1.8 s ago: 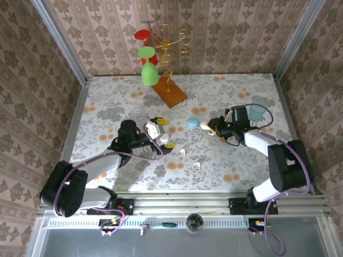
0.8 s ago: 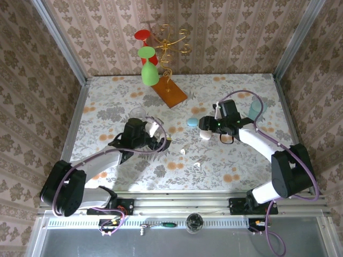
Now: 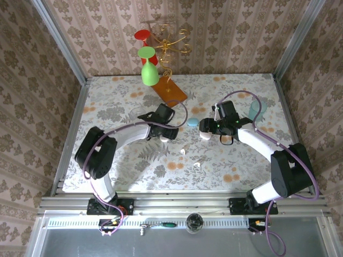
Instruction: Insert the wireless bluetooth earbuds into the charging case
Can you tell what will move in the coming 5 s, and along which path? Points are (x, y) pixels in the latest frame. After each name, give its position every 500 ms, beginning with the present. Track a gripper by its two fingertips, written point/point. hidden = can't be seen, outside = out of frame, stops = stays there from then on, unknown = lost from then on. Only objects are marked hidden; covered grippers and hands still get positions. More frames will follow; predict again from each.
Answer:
white earbud charging case: (165, 138) (165, 138) (165, 138) (166, 139) hidden (181, 133) (182, 132) (183, 132) (185, 131) (191, 126) (191, 127)
robot's left gripper: (159, 127)/(173, 132) (161, 134)/(172, 138) (160, 135)/(171, 139) (163, 135)/(171, 138) (170, 130)/(176, 136) (179, 130)/(183, 138) (183, 131)/(186, 139) (184, 134)/(186, 142) (185, 131)/(188, 139) (181, 125)/(189, 142) (186, 129)/(189, 140)
robot's right gripper: (202, 126)/(212, 127) (202, 126)/(213, 128) (202, 127)/(213, 128) (202, 127)/(213, 128) (202, 123)/(212, 125) (195, 130)/(203, 131) (185, 134)/(193, 135) (183, 135)/(187, 135) (183, 136)/(186, 136) (192, 129)/(194, 128) (190, 130)/(191, 128)

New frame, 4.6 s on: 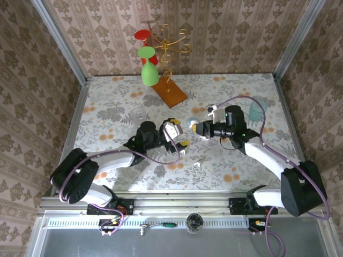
white earbud charging case: (193, 125) (191, 127) (188, 130) (187, 131) (186, 131) (186, 130) (188, 128) (187, 129) stops
robot's left gripper: (180, 124)/(188, 140) (187, 130)/(189, 140) (189, 136)/(189, 139) (188, 135)/(188, 138) (187, 134)/(187, 137) (186, 133)/(187, 138) (185, 132)/(186, 141) (186, 137)/(186, 139) (186, 137)/(186, 139) (186, 137)/(186, 139) (186, 133)/(186, 140)
robot's right gripper: (193, 127)/(195, 126) (189, 133)/(189, 131) (187, 136)/(187, 133) (185, 138)/(187, 131) (184, 137)/(187, 130) (186, 132)/(186, 131) (187, 131)/(187, 130) (185, 135)/(186, 134) (185, 135)/(188, 129) (186, 131)/(187, 129) (186, 129)/(186, 127)

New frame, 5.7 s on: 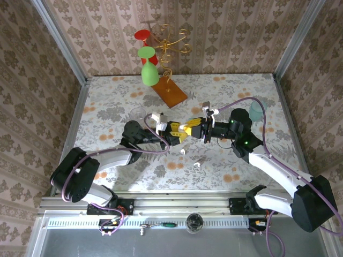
robot's left gripper: (186, 129)/(187, 135) (187, 130)/(187, 135) (187, 130)/(187, 136) (187, 133)/(187, 135) (187, 131)/(187, 134) (184, 132)/(184, 134) (183, 132)/(183, 134) (181, 130)/(182, 132) (180, 133)/(181, 135) stops
robot's right gripper: (185, 127)/(186, 125) (185, 127)/(186, 125) (185, 126)/(186, 125) (186, 127)/(186, 125) (185, 120)/(190, 113) (184, 125)/(191, 114) (181, 131)/(189, 121) (181, 119)/(191, 111) (193, 111)/(204, 107) (213, 126)/(220, 129) (213, 131)/(218, 133)

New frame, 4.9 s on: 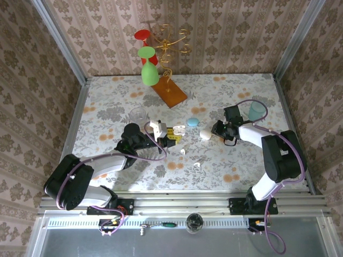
white earbud charging case: (179, 130) (180, 131) (180, 131) (180, 130) (180, 130) (182, 132) stops
white earbud: (213, 134) (213, 134) (212, 134) (212, 131) hidden hidden (188, 134) (185, 136) (184, 136) hidden (182, 133)
robot's right gripper: (214, 130)/(218, 132) (212, 131)/(216, 134) (212, 131)/(215, 133) (215, 131)/(217, 132) (210, 128)/(212, 128) (196, 129)/(199, 127) (189, 131)/(192, 129) (185, 133)/(187, 131) (184, 135)/(185, 132) (180, 138)/(183, 134) (183, 128)/(191, 121)

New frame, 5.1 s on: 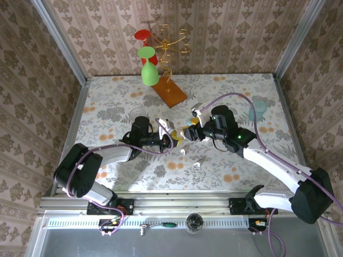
white earbud charging case: (180, 134) (180, 134) (179, 134) (177, 132) (165, 125) (146, 116) (128, 113) (121, 112) stops
white earbud: (182, 133) hidden hidden (179, 131) (168, 125) (159, 129) hidden hidden hidden hidden hidden
robot's left gripper: (182, 137)/(182, 139) (181, 137)/(182, 139) (181, 137)/(182, 139) (181, 136)/(181, 138) (167, 130)/(168, 131) (149, 120)/(150, 121) (130, 115)/(132, 116) (124, 119)/(126, 119) (124, 119)/(126, 119) (125, 119)/(127, 119) (127, 120)/(129, 120)
robot's right gripper: (183, 128)/(191, 121) (181, 132)/(189, 126) (181, 130)/(189, 124) (181, 127)/(192, 120) (185, 124)/(196, 120) (170, 125)/(180, 121) (151, 130)/(161, 124) (153, 134)/(161, 127) (159, 135)/(165, 130) (161, 134)/(163, 132) (168, 139)/(171, 137)

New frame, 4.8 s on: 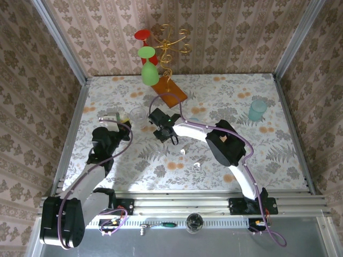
white earbud charging case: (122, 113) (124, 112) (124, 112) (125, 112) (125, 112) (130, 113) (144, 115) (160, 116) (164, 116) stops
robot's left gripper: (126, 119)/(128, 119) (127, 118)/(130, 118) (128, 118)/(130, 118) (128, 118)/(130, 118) (127, 117)/(129, 117) (129, 117)/(131, 117) (145, 119)/(147, 120) (162, 119)/(164, 121) (167, 118)/(168, 119) stops
robot's right gripper: (162, 135)/(164, 133) (179, 145)/(182, 143) (177, 143)/(184, 137) (177, 144)/(183, 139) (180, 146)/(184, 142) (180, 145)/(183, 143) (177, 129)/(180, 128) (174, 116)/(177, 115) (168, 113)/(171, 113) stops

